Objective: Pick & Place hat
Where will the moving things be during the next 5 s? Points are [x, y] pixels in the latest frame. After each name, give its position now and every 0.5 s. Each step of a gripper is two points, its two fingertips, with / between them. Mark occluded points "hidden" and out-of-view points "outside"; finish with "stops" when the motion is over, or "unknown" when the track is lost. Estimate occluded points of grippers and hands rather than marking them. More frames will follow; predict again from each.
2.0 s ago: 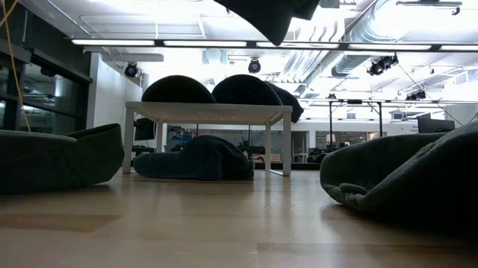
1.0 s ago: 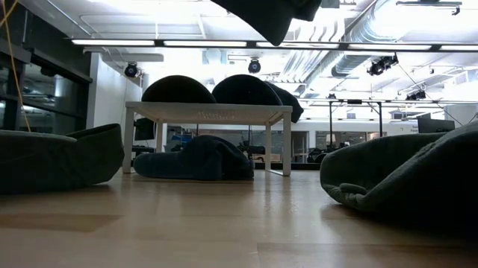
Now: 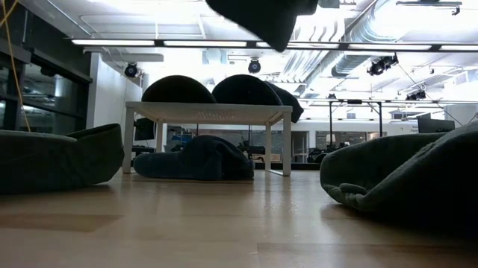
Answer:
dark navy baseball cap: [265, 9] [280, 9] [273, 11] [264, 15] [255, 28] [254, 39] [255, 53] [255, 66] [254, 76] [255, 81] [254, 83]
robot's right gripper: outside outside outside outside outside outside [250, 23]/[250, 23] [247, 43]/[247, 43] [244, 58]/[244, 58] [245, 79]/[245, 79] [243, 72]/[246, 74]

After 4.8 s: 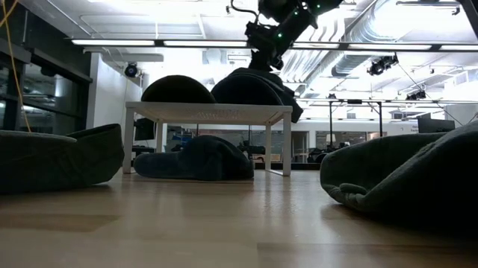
robot's left gripper: outside outside outside outside outside outside outside [147, 16]/[144, 6] [154, 11]/[151, 0] stops
robot's right gripper: [244, 79]/[245, 79] [239, 60]/[244, 64] [248, 69]/[255, 69] [252, 63]/[259, 63] [257, 22]/[263, 27] [271, 0]/[271, 13] [283, 11]/[282, 29] outside/[347, 32] outside/[477, 67] outside outside/[467, 130]

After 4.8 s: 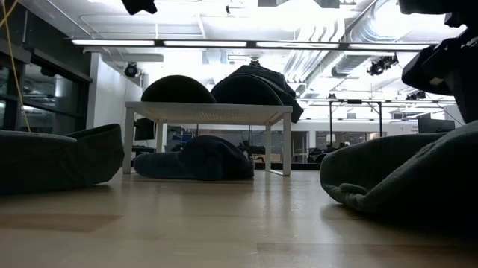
olive green baseball cap: [415, 177] [412, 178] [410, 179] [395, 180] [353, 111] [318, 42] [303, 12] [296, 15] [291, 16] [308, 6] [308, 6]
robot's left gripper: [154, 11]/[150, 1] [155, 11]/[151, 1] [155, 11]/[151, 1] [167, 4]/outside outside outside outside outside outside outside outside
robot's right gripper: outside outside/[454, 166] outside/[442, 215] [441, 210]/[439, 210] [351, 103]/[351, 103] [312, 21]/[312, 21] [306, 3]/[306, 3] [295, 4]/[295, 4] [294, 6]/[294, 6] outside outside

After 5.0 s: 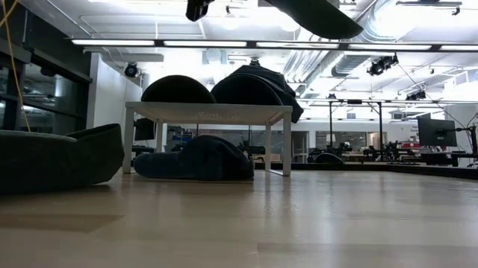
olive green baseball cap: [308, 6] [306, 7] [305, 9] [243, 31] [209, 19] [152, 25] [148, 24] [155, 24] [166, 11] [161, 5] [144, 4]
robot's right gripper: outside outside outside outside outside outside outside outside outside outside outside/[313, 4]

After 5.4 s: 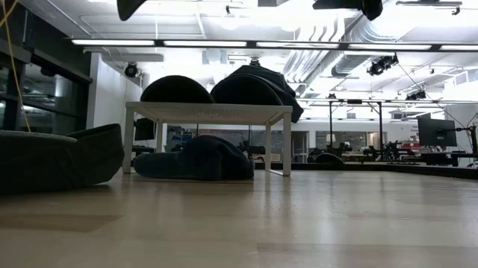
olive green baseball cap: [131, 4] [172, 7] [175, 17] [178, 27] [171, 33] [163, 40] [162, 45] [170, 53] [178, 63] [181, 70] [180, 76]
robot's left gripper: outside outside outside outside outside outside [165, 9]/[164, 8] [178, 17]/[177, 16] [191, 37]/[190, 36] [192, 52]/[192, 52] [191, 59]/[190, 59]
robot's right gripper: outside/[313, 5] outside/[313, 6] outside/[313, 8] outside/[313, 8] [311, 3]/[315, 12] stops

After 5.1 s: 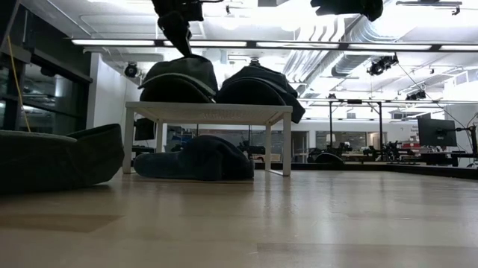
blue denim baseball cap: [197, 160] [197, 160] [197, 160] [197, 160] [197, 160] [197, 160] [197, 160] [197, 160] [204, 158] [225, 114] [250, 61]
robot's left gripper: [191, 59]/[191, 59] [195, 59]/[194, 55] [192, 46]/[194, 43] [185, 22]/[188, 15] outside outside outside outside outside outside outside
robot's right gripper: [311, 5]/[315, 13] [312, 5]/[315, 13] [312, 3]/[314, 11] [314, 30]/[308, 34] [279, 104]/[272, 97] [247, 164]/[245, 143] [242, 171]/[244, 152] [242, 172]/[243, 160] [242, 161]/[243, 159] [272, 87]/[273, 87] outside

